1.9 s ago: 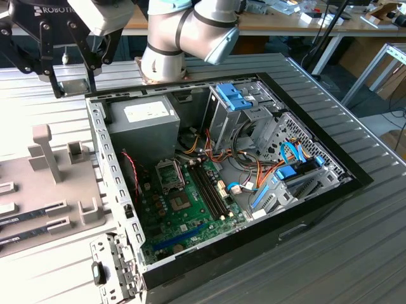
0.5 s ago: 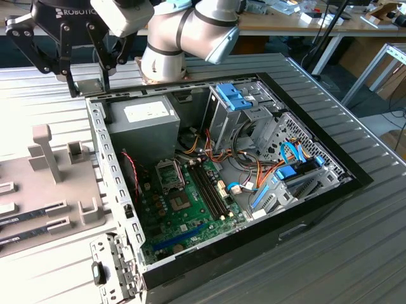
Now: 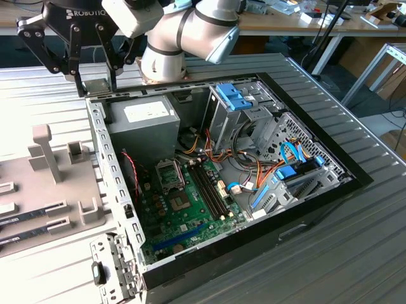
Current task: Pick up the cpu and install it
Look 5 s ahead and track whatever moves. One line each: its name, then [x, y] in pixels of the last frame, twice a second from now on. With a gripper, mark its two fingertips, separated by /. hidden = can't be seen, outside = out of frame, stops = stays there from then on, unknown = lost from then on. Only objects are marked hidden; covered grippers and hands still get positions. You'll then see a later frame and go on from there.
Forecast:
silver square CPU: [96, 86] [101, 86] [107, 86] [113, 87] [115, 88] [117, 89] [119, 90] [121, 92] [123, 92] [124, 94] [126, 95]
gripper: [111, 87]/[84, 92] [115, 87]/[88, 92] [122, 87]/[96, 91] [126, 87]/[100, 91] [130, 90]/[105, 94] [133, 91]/[107, 95] [134, 92]/[109, 96] [135, 93]/[110, 97] [137, 94]/[111, 98] [138, 95]/[113, 99] [139, 96]/[114, 101]

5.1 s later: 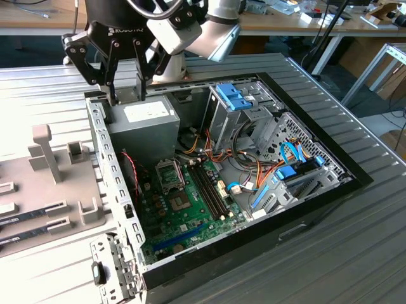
silver square CPU: [126, 95] [129, 96] [131, 97] [132, 98] [134, 99] [137, 99] [139, 100] [141, 101] [143, 101] [145, 102] [148, 103]
gripper: [140, 96]/[115, 101] [142, 97]/[117, 102] [144, 98]/[119, 103] [145, 99]/[121, 103] [147, 100]/[123, 104] [149, 101]/[125, 105] [151, 101]/[128, 106] [153, 102]/[130, 106] [155, 102]/[132, 107] [157, 103]/[134, 107] [160, 104]/[137, 108]

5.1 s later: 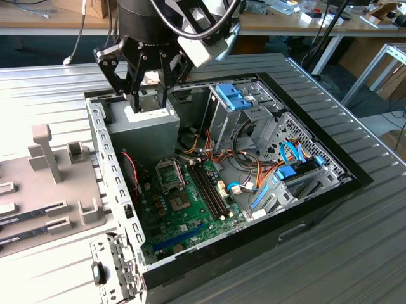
silver square CPU: [148, 103] [150, 104] [156, 108] [164, 115] [167, 117] [170, 120] [173, 122] [176, 125] [179, 128] [183, 132] [187, 135]
gripper: [160, 104]/[137, 108] [162, 105]/[139, 109] [166, 109]/[144, 114] [174, 115]/[151, 119] [180, 117]/[158, 122] [182, 119]/[160, 124] [184, 122]/[162, 127] [186, 124]/[164, 129] [187, 126]/[166, 132] [189, 128]/[168, 134] [190, 130]/[169, 136]

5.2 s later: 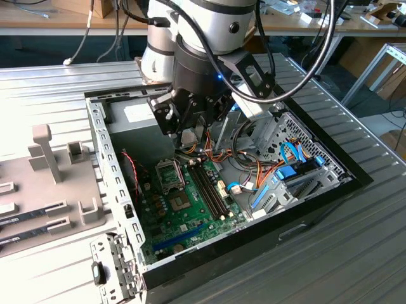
silver square CPU: [188, 137] [190, 139] [192, 142] [194, 144] [196, 147] [198, 148] [199, 149] [201, 150] [202, 152] [204, 153] [205, 154]
gripper: [193, 132]/[173, 138] [200, 141]/[180, 147] [201, 143]/[182, 148] [203, 145]/[183, 150] [204, 146]/[185, 152] [206, 147]/[186, 153] [207, 149]/[188, 154] [208, 150]/[189, 155] [210, 151]/[191, 157] [211, 152]/[192, 158] [212, 153]/[194, 159]

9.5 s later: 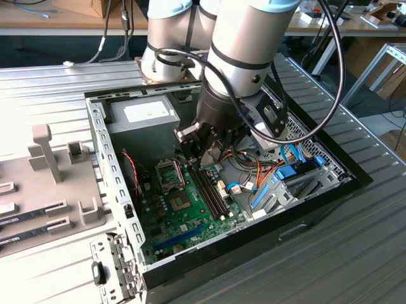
silver square CPU: [207, 160] [207, 161] [206, 163] [205, 164] [205, 166] [204, 167] [204, 168] [204, 169] stops
gripper: [215, 158]/[197, 164] [214, 160]/[196, 166] [213, 161]/[196, 167] [213, 163]/[195, 168] [212, 164]/[195, 170] [212, 165]/[194, 171] [211, 166]/[194, 172] [211, 167]/[194, 173] stops

